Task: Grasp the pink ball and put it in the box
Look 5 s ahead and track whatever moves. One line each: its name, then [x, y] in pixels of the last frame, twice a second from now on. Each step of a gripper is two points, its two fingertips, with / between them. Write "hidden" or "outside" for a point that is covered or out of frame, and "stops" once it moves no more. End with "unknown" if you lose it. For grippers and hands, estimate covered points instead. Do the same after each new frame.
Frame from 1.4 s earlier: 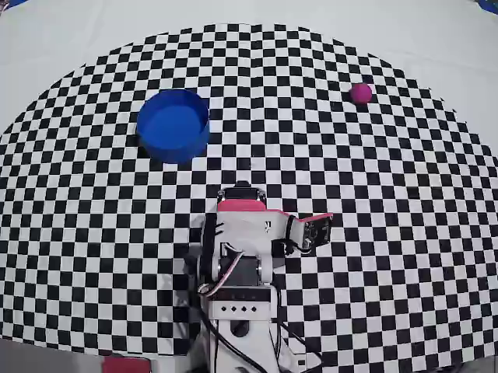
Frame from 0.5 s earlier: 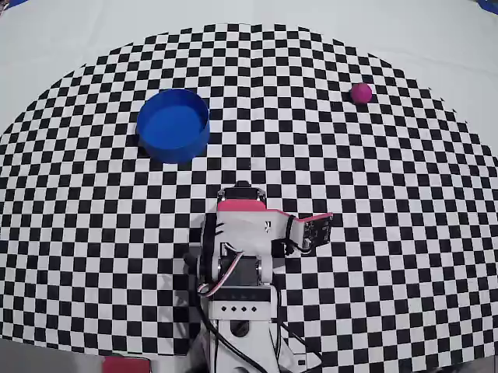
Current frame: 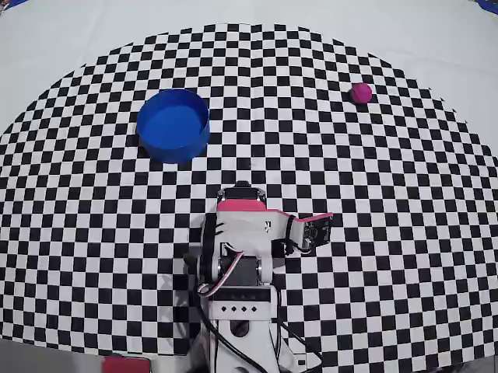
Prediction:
gripper: [248, 165]/[248, 165] [248, 165]/[248, 165] [248, 165]/[248, 165] [248, 165]/[248, 165] [248, 165]/[248, 165] [248, 158]/[248, 158] [255, 117]/[237, 105] [262, 100]/[235, 99] [265, 99]/[236, 99] [288, 102]/[259, 99] [312, 107]/[283, 101]

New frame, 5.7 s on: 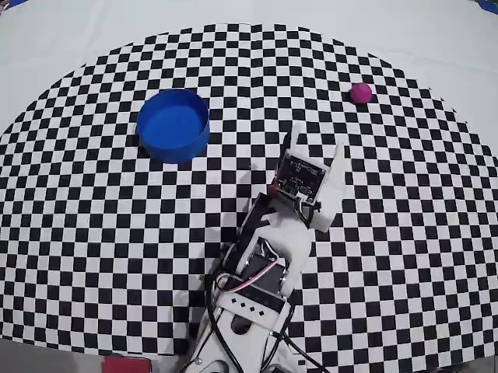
gripper: [347, 117]/[319, 107] [372, 130]/[346, 117] [369, 135]/[343, 122] [364, 133]/[338, 122] [360, 132]/[334, 121] [363, 122]/[336, 110] [365, 120]/[339, 108] [370, 110]/[344, 98] [365, 102]/[339, 91] [360, 105]/[335, 94] [361, 92]/[337, 83]

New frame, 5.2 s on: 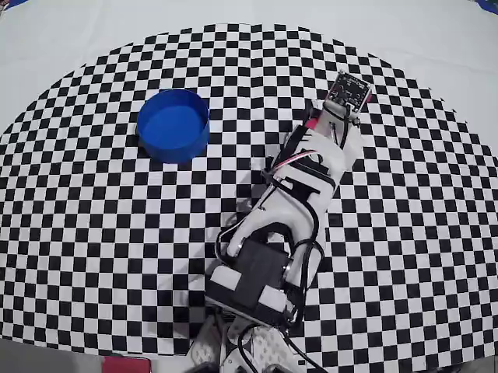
gripper: [363, 91]/[339, 81] [373, 92]/[350, 82] [378, 89]/[356, 79] [380, 86]/[358, 75] [382, 83]/[360, 73] [385, 80]/[363, 70] [387, 78]/[366, 68] [388, 75]/[367, 65] [390, 73]/[368, 63] [395, 75]/[373, 64] [397, 76]/[375, 65]

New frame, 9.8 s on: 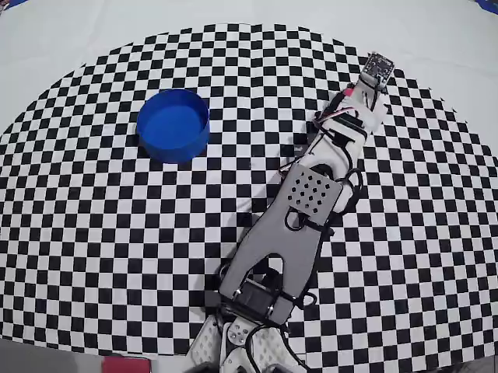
gripper: [389, 74]/[379, 70] [393, 64]/[383, 59] [400, 55]/[389, 49] [405, 55]/[394, 49] [404, 55]/[392, 49] [402, 57]/[390, 51] [362, 37]/[349, 33] [306, 16]/[293, 14] [262, 16]/[248, 16] [228, 29]/[214, 30] [208, 44]/[195, 46]

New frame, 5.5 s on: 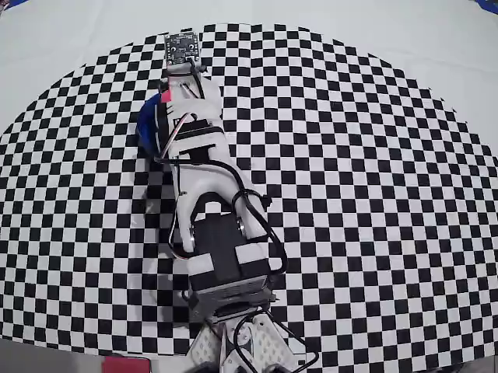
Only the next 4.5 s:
gripper: [188, 52]/[175, 55] [180, 61]/[167, 64] [179, 64]/[166, 67] [176, 67]/[163, 70] [177, 71]/[164, 75] [177, 75]/[165, 78] [178, 79]/[166, 82] stops

